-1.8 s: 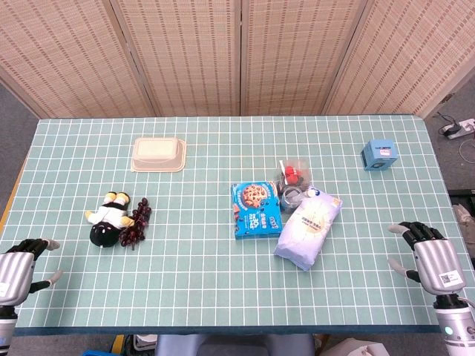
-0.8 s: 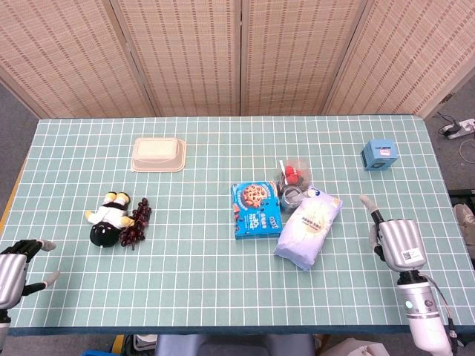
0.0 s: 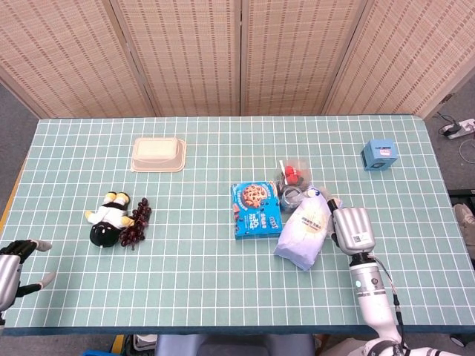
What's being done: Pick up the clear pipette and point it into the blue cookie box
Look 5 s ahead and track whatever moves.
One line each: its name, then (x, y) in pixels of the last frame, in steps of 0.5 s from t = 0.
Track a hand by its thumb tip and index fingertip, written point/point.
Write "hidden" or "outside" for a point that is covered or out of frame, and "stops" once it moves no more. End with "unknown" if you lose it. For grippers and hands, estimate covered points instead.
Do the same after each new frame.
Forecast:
right robot hand: (330, 221)/(320, 188) (317, 221)/(307, 188) (307, 220)/(294, 188) (308, 217)/(296, 185) (311, 217)/(307, 184) (307, 213)/(308, 185) (299, 205)/(301, 185) (295, 202)/(298, 187) (294, 201)/(299, 190) (297, 202)/(301, 189) (298, 206)/(303, 191)

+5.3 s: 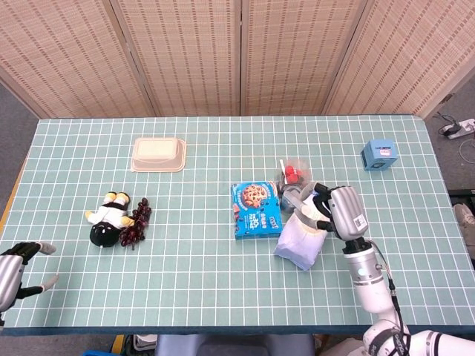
clear tube with white cap: (296, 202) (286, 214) (281, 218) (282, 218) (273, 220) (274, 223) (273, 226) (276, 224) (276, 223) (280, 221) (286, 214)
right robot hand: (295, 211)/(301, 195) (288, 222)/(292, 207) (285, 224)/(287, 209) (282, 226)/(282, 211) (277, 225)/(280, 212) (275, 228)/(278, 214) (275, 232)/(276, 217) (276, 231)/(277, 216) (277, 230)/(278, 216) (280, 228)/(281, 214) (287, 218)/(291, 206)

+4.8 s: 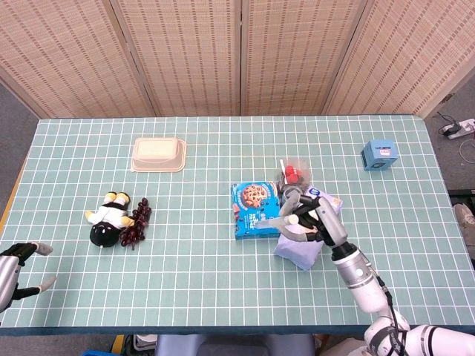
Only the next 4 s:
clear tube with white cap: (277, 222) (298, 204) (310, 192) (307, 188) (304, 188) (300, 190) (296, 192) (292, 194) (288, 197)
right robot hand: (278, 225)/(282, 213) (298, 208)/(302, 196) (310, 196)/(315, 184) (308, 190)/(313, 178) (304, 189)/(308, 177) (299, 190)/(304, 178) (293, 193)/(299, 181) (292, 197)/(297, 181) (292, 202)/(297, 173)

